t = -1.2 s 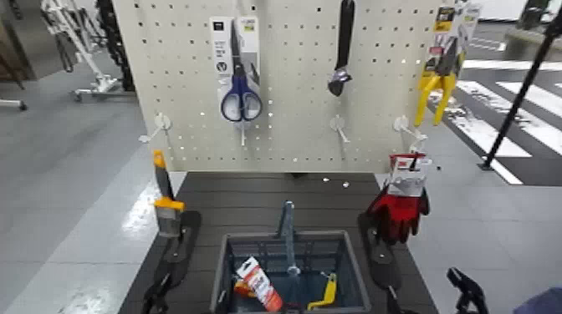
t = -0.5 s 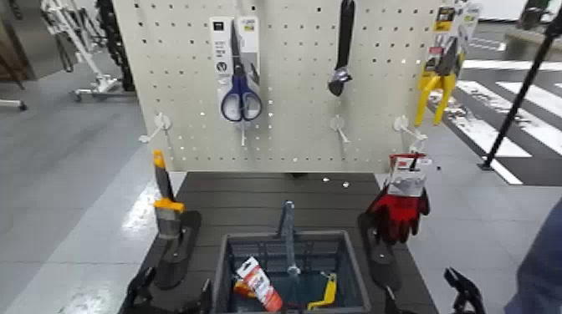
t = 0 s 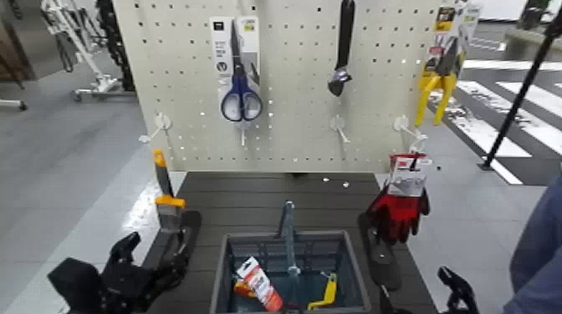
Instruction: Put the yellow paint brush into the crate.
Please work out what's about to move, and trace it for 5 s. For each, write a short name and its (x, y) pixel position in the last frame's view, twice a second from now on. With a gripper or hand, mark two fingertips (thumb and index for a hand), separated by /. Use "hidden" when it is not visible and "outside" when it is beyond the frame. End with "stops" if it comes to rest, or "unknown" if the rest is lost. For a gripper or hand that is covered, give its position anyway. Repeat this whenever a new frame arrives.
yellow and gray paint brush: (167, 200) (167, 200) (167, 200) (167, 200) (167, 200) (168, 199) (170, 198) (170, 191) (173, 187) (188, 191) (229, 213)
left gripper: (137, 234)/(186, 248) (125, 202)/(168, 215) (118, 186)/(156, 198) (133, 179)/(165, 193) (153, 175)/(178, 189) (164, 173)/(183, 184) (171, 173)/(181, 177) (173, 166)/(181, 169) (178, 159)/(186, 163) (195, 161)/(202, 167) (232, 180)/(240, 188)
right gripper: (382, 285)/(441, 269) (376, 283)/(435, 266) (370, 282)/(427, 264) (365, 280)/(421, 261) (361, 279)/(414, 258) (359, 278)/(411, 257) (358, 278)/(410, 257) (361, 278)/(413, 257) (364, 279)/(417, 258) stops
human hand: outside (377, 274)/(379, 286) (356, 283)/(365, 298) outside outside outside outside outside outside outside outside

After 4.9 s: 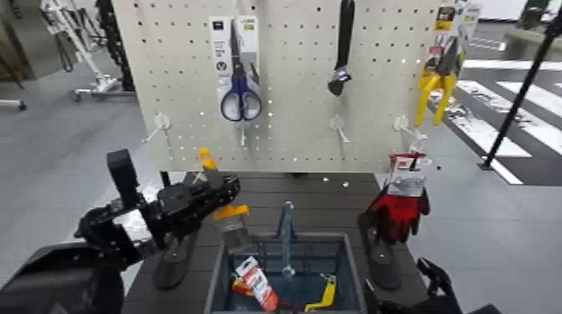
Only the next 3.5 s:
yellow and gray paint brush: (226, 207) (244, 239) (262, 271) (273, 290) stops
left gripper: (231, 177)/(238, 184) (239, 193)/(249, 205) (246, 208)/(261, 226) (248, 213)/(266, 234) (242, 210)/(264, 234) (231, 228)/(262, 254) (209, 251)/(253, 273) (191, 262)/(242, 282)
right gripper: (366, 281)/(420, 260) (366, 280)/(419, 259) (365, 280)/(418, 258) (365, 280)/(418, 258) (367, 280)/(421, 259) (371, 281)/(426, 261) (377, 283)/(432, 263) (382, 285)/(437, 266)

